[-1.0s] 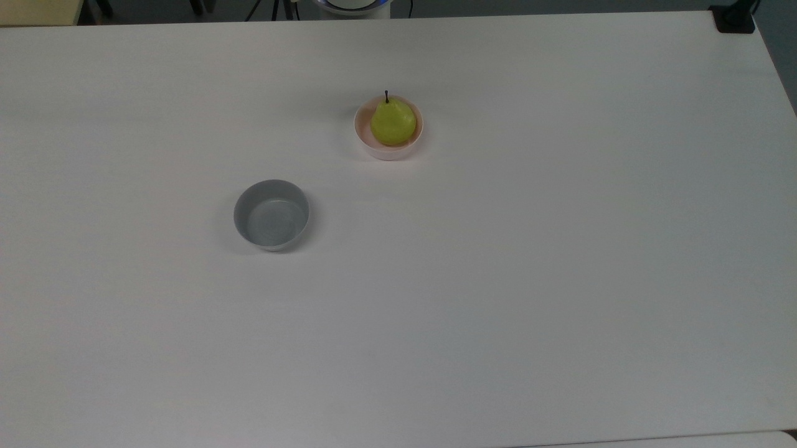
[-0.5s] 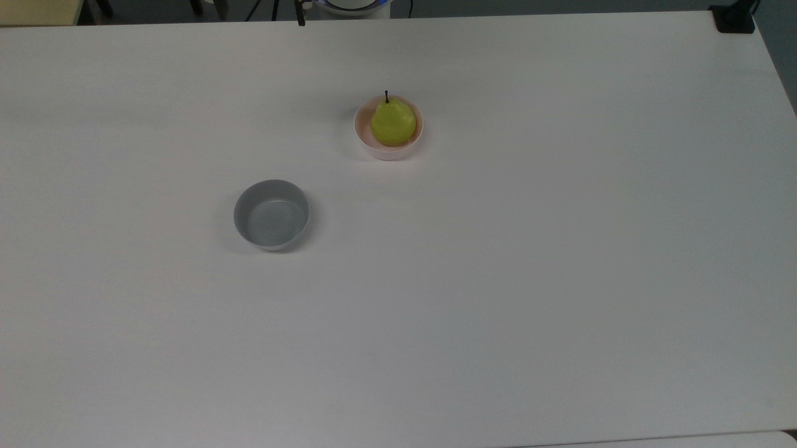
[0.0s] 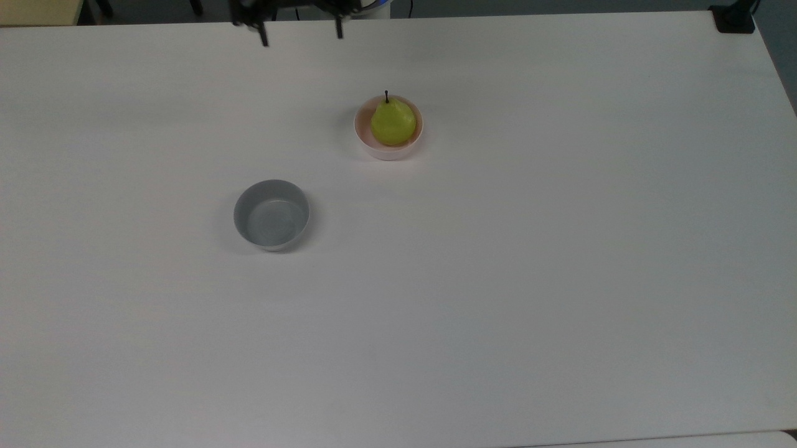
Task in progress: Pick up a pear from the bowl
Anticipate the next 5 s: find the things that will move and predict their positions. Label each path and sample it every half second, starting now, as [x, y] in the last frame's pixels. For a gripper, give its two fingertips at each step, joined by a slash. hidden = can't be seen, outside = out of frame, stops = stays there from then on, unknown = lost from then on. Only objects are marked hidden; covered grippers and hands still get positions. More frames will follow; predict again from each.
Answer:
green pear: [394, 122] [394, 122] [394, 122] [393, 122] [392, 122] [396, 108] [385, 97] [319, 96] [277, 125] [265, 139] [264, 137]
gripper: [265, 35]/[332, 27] [349, 78]/[404, 62] [368, 109]/[415, 92] [372, 128]/[414, 110] [377, 130]/[410, 115] [376, 119]/[410, 104] [371, 93]/[410, 81] [295, 95]/[337, 90] [253, 124]/[294, 124] [244, 140]/[285, 140] [234, 134]/[290, 136]

